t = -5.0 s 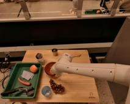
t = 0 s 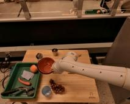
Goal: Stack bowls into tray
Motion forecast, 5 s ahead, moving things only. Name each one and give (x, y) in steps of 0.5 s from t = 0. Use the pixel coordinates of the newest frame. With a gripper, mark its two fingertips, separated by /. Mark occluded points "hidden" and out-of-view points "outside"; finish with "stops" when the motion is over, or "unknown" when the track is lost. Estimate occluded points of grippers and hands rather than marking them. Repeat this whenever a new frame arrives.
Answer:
red bowl: (46, 66) (43, 67) (39, 68) (36, 70) (33, 71) (29, 73) (28, 74) (25, 74) (24, 75) (25, 77) (27, 79)
orange-pink sausage: (24, 82) (24, 82) (24, 82) (24, 82) (24, 82) (24, 82) (24, 82) (24, 82) (24, 82) (24, 83) (22, 84)
robot's right gripper: (52, 71)/(51, 71) (47, 72)/(47, 72) (44, 73)/(43, 73) (39, 74)/(38, 73) (37, 75)/(36, 75) (36, 77)/(36, 76) (36, 77)/(35, 77) (34, 77)/(33, 77) (32, 77)/(30, 77) (37, 78)/(26, 77) (39, 78)/(23, 76)

